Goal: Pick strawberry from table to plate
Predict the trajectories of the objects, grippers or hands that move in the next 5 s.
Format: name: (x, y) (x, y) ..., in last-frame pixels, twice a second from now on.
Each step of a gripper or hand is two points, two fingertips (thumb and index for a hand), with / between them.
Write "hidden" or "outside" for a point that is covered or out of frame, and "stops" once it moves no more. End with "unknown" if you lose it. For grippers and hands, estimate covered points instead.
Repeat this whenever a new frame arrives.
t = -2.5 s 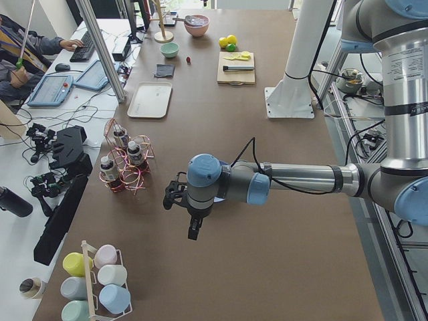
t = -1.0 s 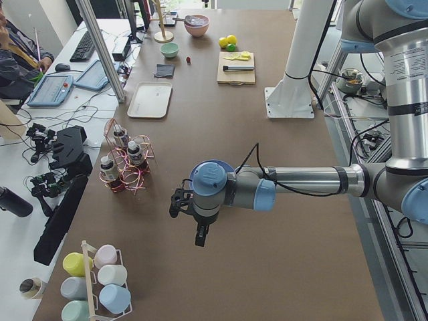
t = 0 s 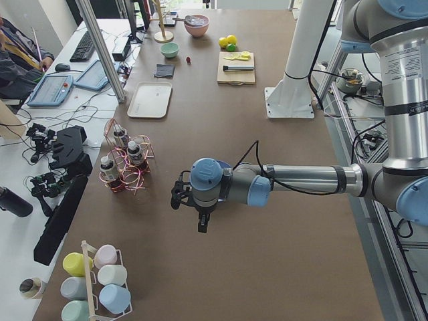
blue plate: (213, 181) (213, 181) (213, 181) (213, 181) (210, 171) (204, 151) (198, 130) (199, 116) (203, 106) (206, 105) (210, 104)
left gripper: (202, 232)/(203, 226) (201, 222)/(202, 216) (200, 214)/(201, 209) (201, 210)/(202, 205) (201, 197)/(202, 192) (199, 172)/(200, 168) (198, 147)/(198, 144) (204, 131)/(204, 128) (212, 119)/(212, 116) (217, 118)/(216, 115) (222, 116)/(221, 114)
right gripper: outside outside (208, 12)/(208, 10) (208, 14)/(207, 12) (205, 20)/(204, 18) (199, 31)/(198, 28) (193, 41)/(192, 39) (190, 52)/(190, 50) (189, 63)/(189, 60) stops
hand on the left: (2, 21)/(0, 17) (2, 21)/(0, 17) (10, 28)/(9, 26) (30, 48)/(33, 50) (42, 60)/(46, 65) (43, 65)/(46, 69) (44, 70)/(46, 73) stops

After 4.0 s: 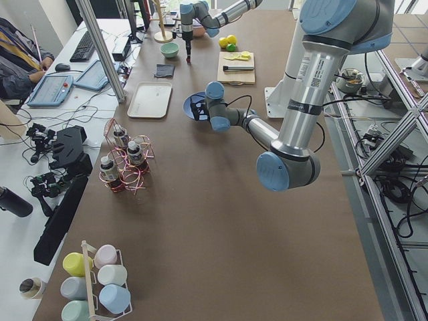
blue plate: (203, 106) (206, 105) (209, 104) (212, 104) stops
red strawberry: (189, 60) (189, 60) (189, 60) (190, 62) (195, 70) (200, 77) (204, 84) (208, 91) (211, 98) (214, 104) (214, 104)
left gripper: (212, 119)/(211, 116) (217, 118)/(216, 115) (221, 117)/(220, 114) (223, 118)/(222, 116) (218, 127)/(217, 124) (213, 136)/(211, 132) (208, 144)/(207, 140) (206, 149)/(205, 145) (204, 155)/(203, 151) (198, 166)/(198, 161) (183, 192)/(184, 187)
right gripper: (189, 63)/(189, 60) (189, 63)/(189, 60) (189, 62)/(189, 60) (190, 64)/(190, 62) (195, 72)/(195, 69) (200, 79)/(200, 76) (204, 86)/(204, 83) (206, 92)/(206, 89) (208, 98)/(209, 95) (207, 92)/(208, 89) (197, 56)/(196, 53)
hand on the left: (44, 71)/(45, 74) (44, 71)/(45, 74) (44, 71)/(45, 74) (44, 71)/(45, 74) (42, 73)/(44, 76) (41, 75)/(43, 78) (40, 77)/(42, 79) (40, 78)/(41, 80) stops

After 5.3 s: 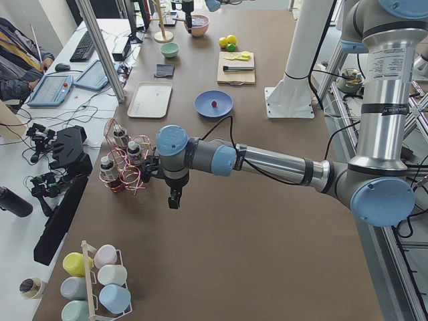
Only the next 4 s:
left gripper: (173, 209)/(175, 203) (183, 227)/(185, 221) (189, 235)/(191, 229) (194, 235)/(194, 229) (195, 232)/(195, 226) stops
hand on the right: (43, 64)/(44, 69) (43, 64)/(44, 69) (43, 65)/(44, 70) (43, 65)/(44, 70) (43, 65)/(44, 70) (43, 65)/(44, 70) (46, 61)/(49, 64) (52, 53)/(58, 51) (72, 45)/(78, 41)

